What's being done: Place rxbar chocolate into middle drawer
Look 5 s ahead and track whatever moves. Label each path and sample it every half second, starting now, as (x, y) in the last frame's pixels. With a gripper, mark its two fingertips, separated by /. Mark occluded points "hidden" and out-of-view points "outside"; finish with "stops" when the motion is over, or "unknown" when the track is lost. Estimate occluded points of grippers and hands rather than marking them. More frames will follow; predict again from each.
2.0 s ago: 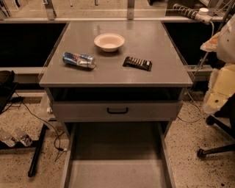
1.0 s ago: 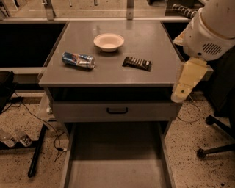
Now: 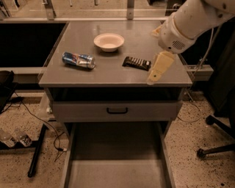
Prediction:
robot gripper: (150, 83)/(151, 34) (147, 73)/(152, 29) (148, 66)/(155, 28) (145, 67)/(152, 29) (140, 68)/(148, 33) (137, 68)/(147, 36) (135, 69)/(145, 40) (135, 71)/(145, 43) (136, 73)/(145, 47) (135, 72)/(141, 53) (134, 71)/(138, 56)

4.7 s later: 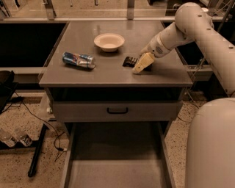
black rxbar chocolate bar: (137, 64) (137, 64) (141, 63) (147, 62) (152, 61) (161, 66) (160, 89) (157, 113) (153, 134) (151, 141) (144, 146)
robot gripper: (135, 72)/(140, 55) (134, 70)/(138, 57) (138, 68)/(141, 57) (144, 66)/(146, 56) (149, 64)/(151, 54) (157, 69)/(159, 58) (156, 91)/(159, 80) (152, 116)/(155, 104) (148, 138)/(152, 124) (146, 145)/(151, 131) (138, 148)/(144, 136)

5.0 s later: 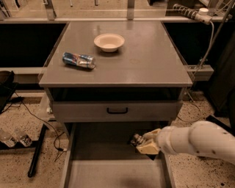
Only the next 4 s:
black rxbar chocolate bar: (144, 146) (134, 148) (130, 149) (128, 151) (126, 160) (126, 162) (127, 162) stops
robot gripper: (138, 148)/(144, 136) (130, 150)/(135, 140) (126, 151)/(131, 142) (124, 153)/(130, 144) (123, 162)/(128, 153) (122, 164)/(127, 156) (123, 164)/(129, 155) (123, 164)/(132, 152) (119, 171)/(138, 148)

